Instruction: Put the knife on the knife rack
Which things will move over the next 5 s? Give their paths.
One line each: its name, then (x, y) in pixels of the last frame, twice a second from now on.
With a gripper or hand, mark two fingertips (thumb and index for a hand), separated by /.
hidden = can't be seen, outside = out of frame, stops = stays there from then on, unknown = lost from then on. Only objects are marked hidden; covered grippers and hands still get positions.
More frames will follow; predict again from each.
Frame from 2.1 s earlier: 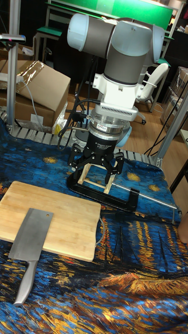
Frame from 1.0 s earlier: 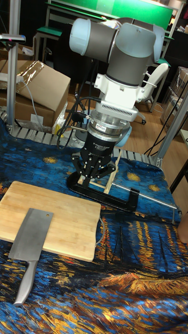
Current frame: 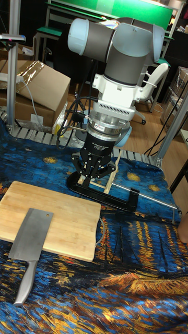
black two-finger gripper: (84, 187)/(87, 188) (83, 187)/(86, 188) (82, 187)/(85, 187) (77, 193)/(82, 194) (69, 204)/(78, 205) (60, 214)/(73, 216) (50, 224)/(67, 226) (43, 232)/(62, 235) (34, 247)/(54, 248) (29, 255)/(49, 255) (28, 254)/(49, 256)

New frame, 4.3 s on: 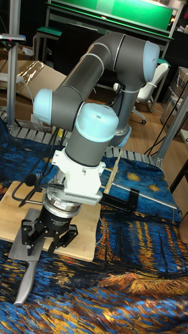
black two-finger gripper: (29, 255)/(49, 255) (29, 255)/(49, 256) (28, 254)/(49, 256) (28, 253)/(48, 256) (27, 250)/(48, 254) (28, 253)/(49, 258) (29, 257)/(50, 262) (29, 257)/(49, 263) (28, 256)/(47, 262) (26, 254)/(44, 261) (25, 254)/(43, 261)

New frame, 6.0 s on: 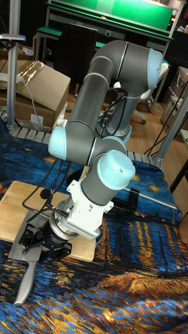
steel cleaver knife: (30, 247) (30, 247) (30, 247) (31, 247) (31, 247) (30, 246) (19, 240) (8, 234) stops
black two-finger gripper: (24, 254)/(41, 262) (23, 254)/(40, 261) (22, 253)/(40, 260) (22, 252)/(39, 259) (23, 252)/(37, 259) (23, 251)/(34, 257) (19, 242)/(31, 251) (15, 233)/(27, 244) (10, 234)/(24, 245) (5, 235)/(21, 245) (0, 237)/(18, 246)

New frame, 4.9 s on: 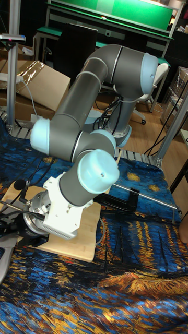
steel cleaver knife: (8, 234) (8, 234) (8, 234) (7, 234) (7, 233) (5, 227) (2, 219) hidden hidden hidden hidden
black two-finger gripper: (0, 237)/(18, 246) (0, 237)/(17, 247) (0, 238)/(15, 249) (0, 238)/(13, 248) (0, 238)/(12, 247) (0, 237)/(6, 243) (0, 236)/(0, 239) (0, 231)/(0, 234) (0, 227)/(0, 230) (6, 224)/(6, 226) (19, 223)/(21, 225)

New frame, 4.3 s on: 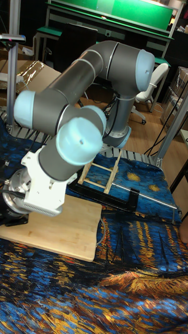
steel cleaver knife: hidden hidden hidden (40, 227) (48, 235) (53, 240) (52, 244) (53, 242) (54, 239) (55, 237) (71, 218)
black two-finger gripper: (0, 225)/(0, 227) (14, 224)/(15, 225) (28, 223)/(29, 224) (40, 224)/(43, 224) (48, 233)/(51, 233) (52, 239)/(55, 240) (52, 243)/(55, 243) (53, 241)/(55, 241) (54, 238)/(57, 239) (55, 236)/(58, 236) (71, 214)/(73, 214)
human hand: (180, 236)/(185, 243) (180, 236)/(185, 243) (180, 237)/(185, 244) (180, 237)/(184, 244) (177, 238)/(181, 246) (176, 238)/(179, 247) stops

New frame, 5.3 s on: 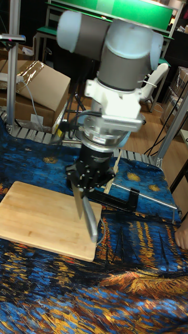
steel cleaver knife: (83, 205) (87, 205) (92, 205) (102, 190) (112, 175) (115, 175) (117, 173) (119, 164) (120, 158) (117, 158) (114, 158)
wooden cutting board: (50, 221) (50, 221) (50, 221) (50, 221) (50, 221) (50, 221) (50, 222) (50, 224) (50, 227) (48, 230) (47, 232)
wooden knife rack: (100, 170) (100, 170) (100, 170) (100, 170) (100, 170) (100, 170) (100, 171) (99, 175) (98, 178) (97, 179) (95, 181)
black C-clamp: (115, 197) (115, 197) (115, 197) (115, 197) (115, 197) (115, 197) (114, 199) (113, 203) (113, 207) (111, 208) (110, 210)
black two-finger gripper: (83, 198)/(85, 198) (89, 203)/(91, 202) (95, 208)/(97, 207) (106, 190)/(108, 189) (116, 172)/(118, 171) (120, 172)/(122, 170) (123, 168)/(125, 167) (126, 160)/(127, 158) (127, 154)/(128, 152) (124, 154)/(125, 152) (121, 154)/(122, 152)
human hand: (176, 239)/(180, 247) (176, 239)/(180, 247) (176, 239)/(180, 247) (167, 222)/(167, 221) (158, 206)/(154, 196) (151, 203)/(144, 193) (148, 203)/(140, 194) (148, 208)/(140, 199) (148, 212)/(140, 203) (149, 213)/(140, 204) (150, 214)/(139, 205)

